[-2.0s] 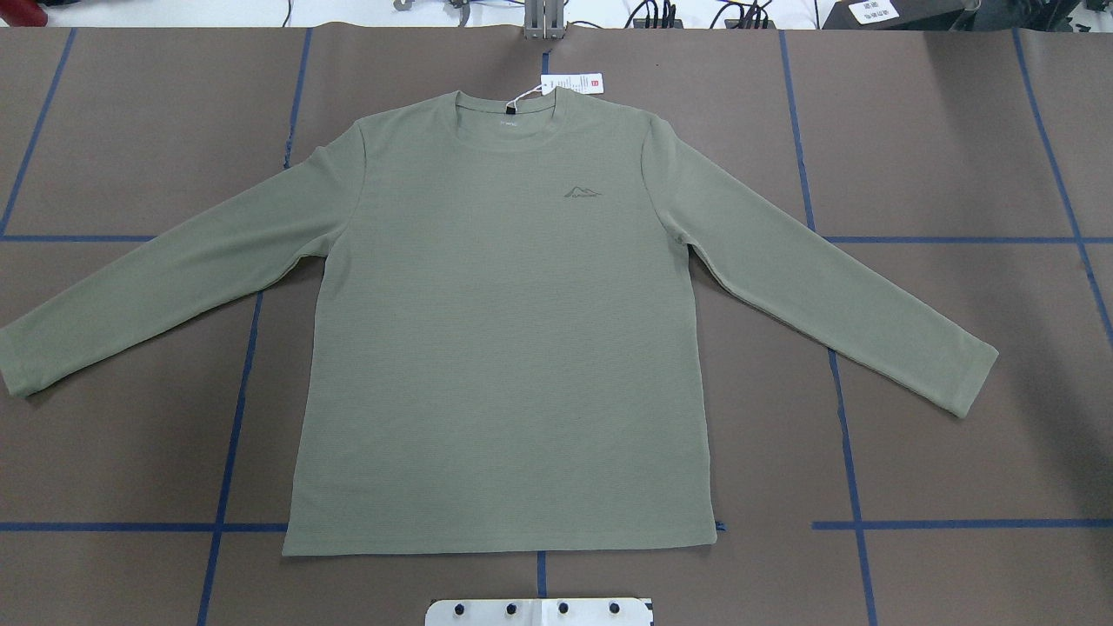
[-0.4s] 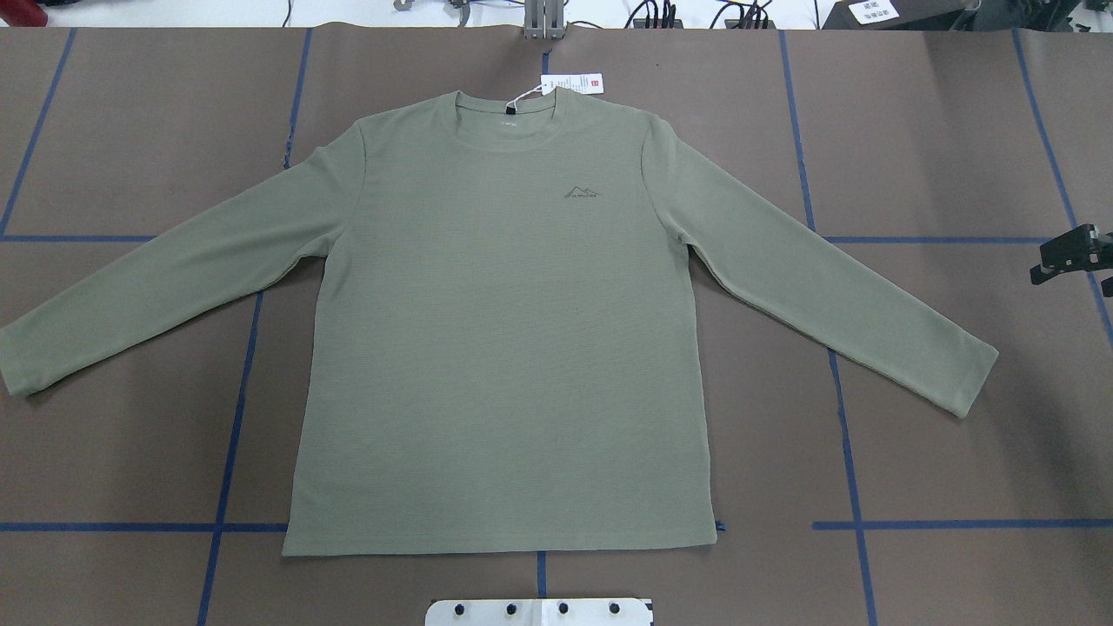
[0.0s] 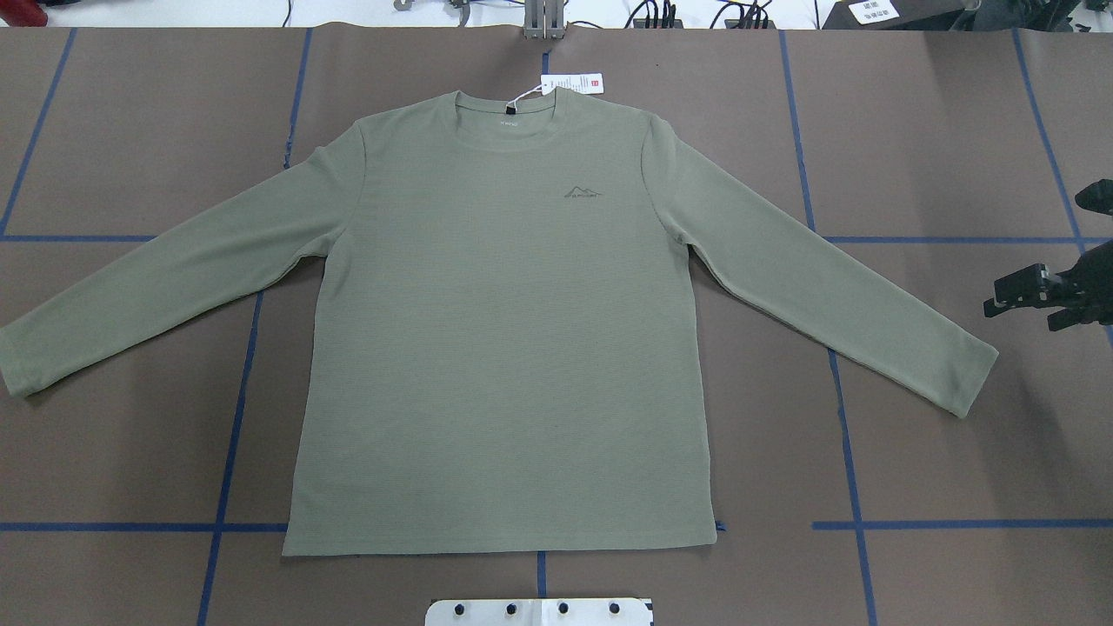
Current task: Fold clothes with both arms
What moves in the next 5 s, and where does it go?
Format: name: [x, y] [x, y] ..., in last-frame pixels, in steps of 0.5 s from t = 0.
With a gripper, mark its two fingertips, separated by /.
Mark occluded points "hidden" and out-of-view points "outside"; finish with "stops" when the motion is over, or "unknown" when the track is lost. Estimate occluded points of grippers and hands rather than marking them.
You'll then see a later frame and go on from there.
green long-sleeve shirt: [499, 320] [499, 320] [499, 320] [499, 320] [499, 320] [486, 320] [469, 321] [460, 323] stops
robot's left gripper: outside outside outside outside outside outside outside outside outside outside/[15, 241] outside/[4, 276]
robot's right gripper: [987, 312]/[1047, 324] [960, 337]/[1012, 350] [959, 343]/[1006, 355] [974, 350]/[988, 353] [966, 340]/[967, 341] [837, 281]/[839, 282] [592, 225]/[594, 226] [397, 233]/[400, 234] [352, 250]/[354, 251] [319, 232]/[367, 258] [417, 212]/[477, 249]

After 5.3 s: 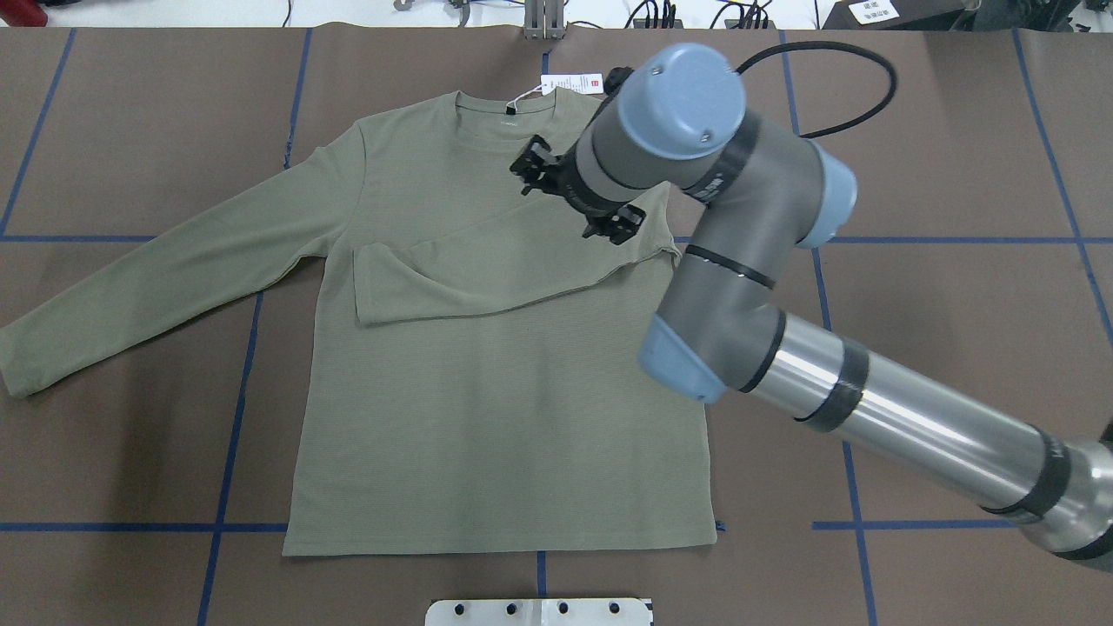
green long-sleeve shirt: [457, 323] [457, 323] [457, 323] [457, 323] [457, 323] [457, 323] [457, 323] [457, 323] [457, 323] [466, 323] [483, 325]
robot's left gripper: outside outside outside outside/[10, 329] outside/[21, 336] outside/[19, 340] outside/[17, 342] outside/[12, 343] [13, 339]/[15, 339] [66, 312]/[68, 312] [301, 239]/[302, 239]
robot's right gripper: [530, 190]/[586, 228] [704, 162]/[760, 196] [808, 169]/[866, 196] [815, 171]/[873, 197] [816, 170]/[874, 197] [816, 169]/[875, 196] [817, 170]/[876, 197] [818, 170]/[876, 197] [821, 172]/[880, 199] [851, 179]/[910, 208] [935, 188]/[1000, 214]

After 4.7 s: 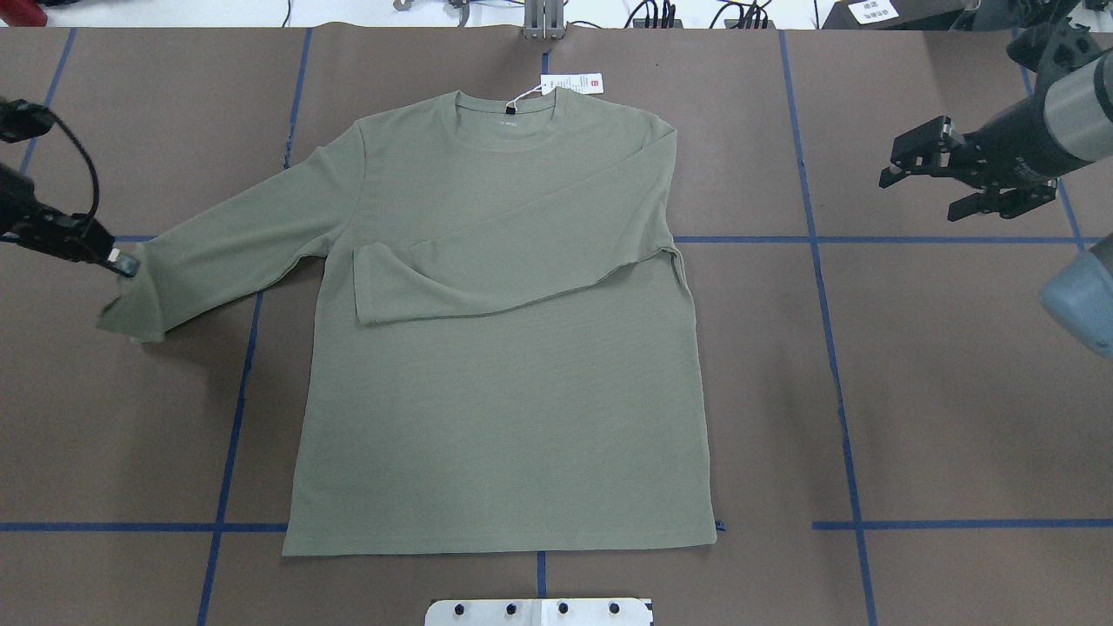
green long-sleeve shirt: [473, 323] [493, 327] [499, 329] stops
robot's left gripper: [141, 273]/[142, 273] [439, 226]/[441, 225] [653, 243]/[655, 242] [662, 291]/[691, 277] [568, 296]/[626, 266] [435, 320]/[494, 298] [359, 370]/[419, 352] [344, 377]/[404, 357] stops
robot's right gripper: [887, 183]/[950, 212] [966, 194]/[1032, 219] [998, 212]/[1065, 234] [1000, 218]/[1067, 240] [957, 221]/[1022, 247] [809, 293]/[872, 328] [694, 435]/[750, 479] [677, 523]/[732, 567] [688, 524]/[730, 558] [698, 523]/[727, 546] [708, 535]/[708, 536]

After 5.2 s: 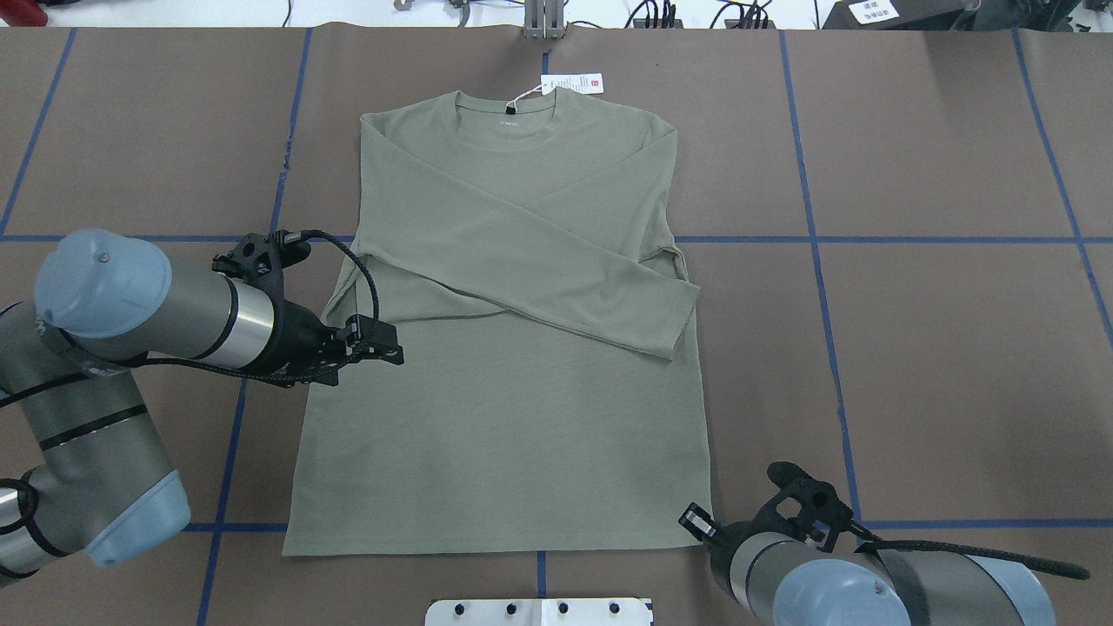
green long-sleeve shirt: [506, 332] [506, 332] [506, 332] [506, 332] [507, 332] [509, 333] [514, 337] [519, 352] [521, 338] [521, 295] [520, 261]
robot's left gripper: [340, 377]/[400, 358] [306, 427]/[366, 407] [292, 510]/[355, 482] [286, 546]/[346, 519] [269, 554]/[325, 530] [286, 552]/[313, 539] [307, 565]/[309, 564] [333, 600]/[335, 599] [341, 509]/[343, 508] [358, 361]/[360, 361] [333, 264]/[335, 263]
robot's right gripper: [707, 534]/[708, 535] [713, 526]/[714, 527] [717, 528]/[717, 529] [716, 529]/[717, 529] [715, 529]/[716, 530] [716, 528]/[716, 529] [724, 530]/[725, 531] [741, 549]/[742, 550] [749, 477]/[750, 478] [728, 336]/[729, 336] [728, 239]/[728, 239]

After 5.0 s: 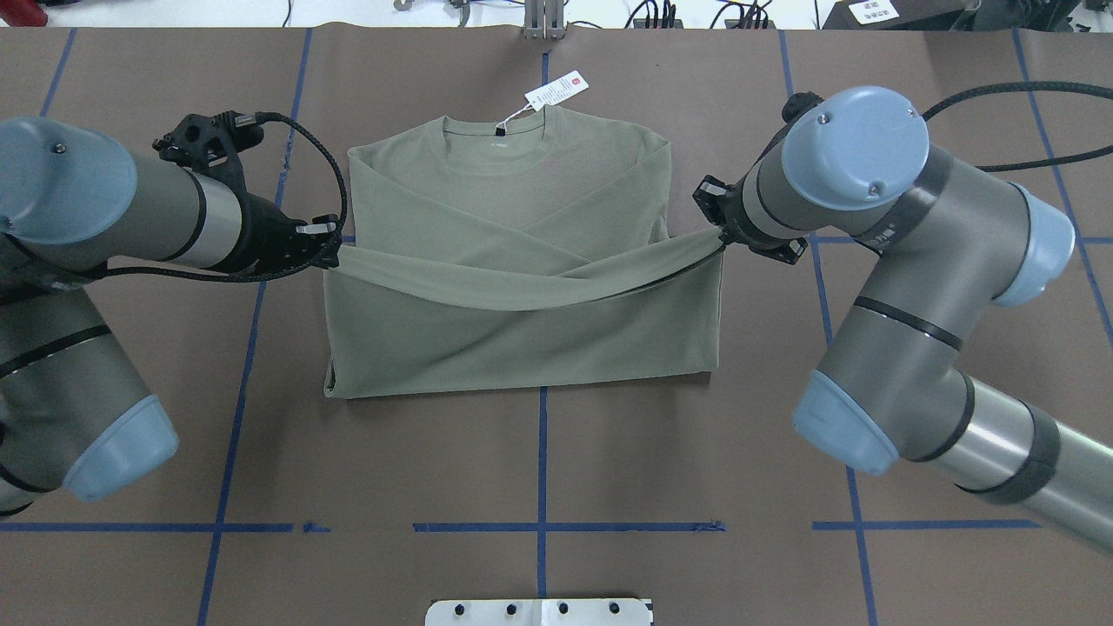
green long-sleeve shirt: [520, 259] [516, 245] [513, 234] stops
robot's left gripper: [333, 260]/[335, 260] [328, 205]/[330, 205] [324, 180]/[326, 179] [326, 166]/[328, 166] [314, 145]/[316, 144] [305, 142]/[310, 141] [293, 140]/[323, 133] [293, 153]/[323, 146] stops
robot's right gripper: [727, 235]/[728, 235] [698, 162]/[699, 162] [683, 119]/[684, 119] [687, 127]/[688, 128] [688, 143]/[688, 143] [683, 141]/[689, 144] [669, 130]/[699, 149] [699, 217]/[734, 247] [697, 265]/[731, 301] [681, 276]/[714, 310] [674, 282]/[700, 309]

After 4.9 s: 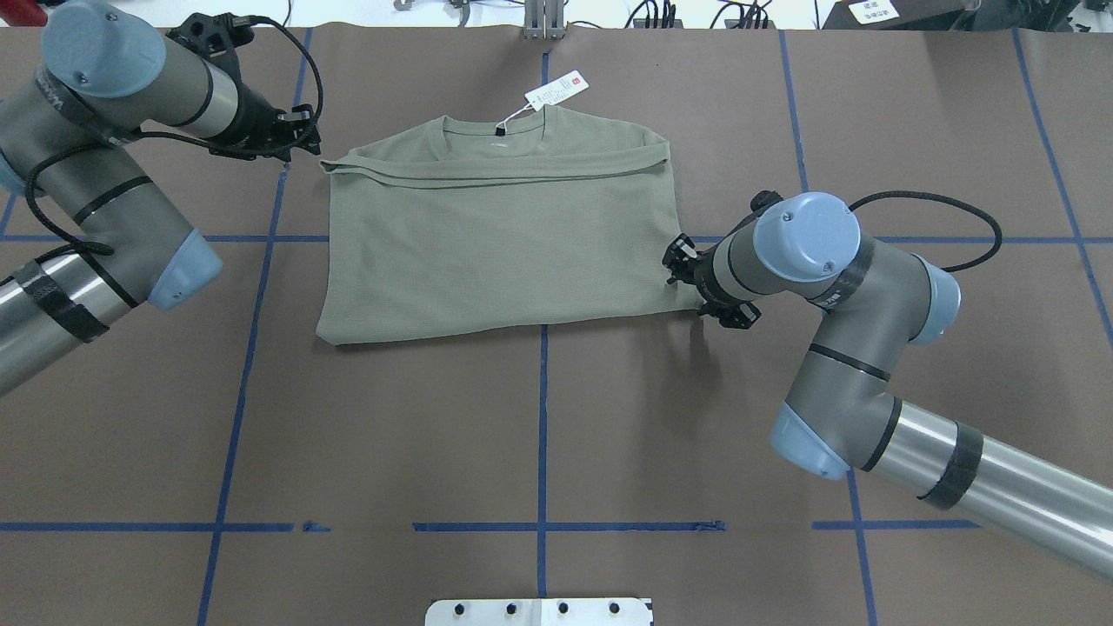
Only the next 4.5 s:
green long-sleeve shirt: [511, 228] [510, 228] [543, 261] [599, 316] [648, 394] [666, 434] stops
robot's left gripper: [289, 157]/[317, 150] [289, 157]/[316, 151] [292, 159]/[319, 153] [346, 192]/[373, 186] [366, 246]/[406, 236] [372, 298]/[431, 273] [416, 400]/[470, 373] [425, 422]/[471, 398] [433, 425]/[461, 411] [443, 407]/[444, 406]
robot's right gripper: [673, 280]/[702, 309] [683, 294]/[688, 300] [707, 326]/[710, 329] [759, 450]/[762, 453] [779, 586]/[783, 590] outside [766, 557]/[814, 601] [741, 426]/[793, 485] [735, 405]/[785, 465] [734, 401]/[784, 462]

